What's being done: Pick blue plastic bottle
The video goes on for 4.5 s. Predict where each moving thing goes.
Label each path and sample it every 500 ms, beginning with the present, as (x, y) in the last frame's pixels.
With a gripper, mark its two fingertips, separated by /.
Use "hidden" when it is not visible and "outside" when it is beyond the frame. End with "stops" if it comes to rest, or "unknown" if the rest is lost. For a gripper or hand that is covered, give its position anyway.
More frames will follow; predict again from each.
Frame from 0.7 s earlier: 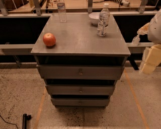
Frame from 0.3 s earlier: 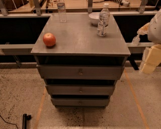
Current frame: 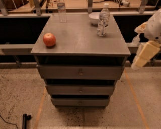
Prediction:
clear plastic bottle with blue-and-white label: (103, 21) (103, 21) (103, 21) (103, 21) (103, 21) (103, 21) (103, 21) (103, 21) (102, 21) (99, 16)
robot gripper: (134, 68)/(135, 30) (126, 57)/(130, 25) (120, 51)/(128, 22) (115, 44)/(126, 19) (109, 33)/(126, 15) (105, 30)/(118, 16) (100, 27)/(110, 17) (97, 25)/(103, 18) (97, 24)/(99, 19) (94, 20)/(97, 15)

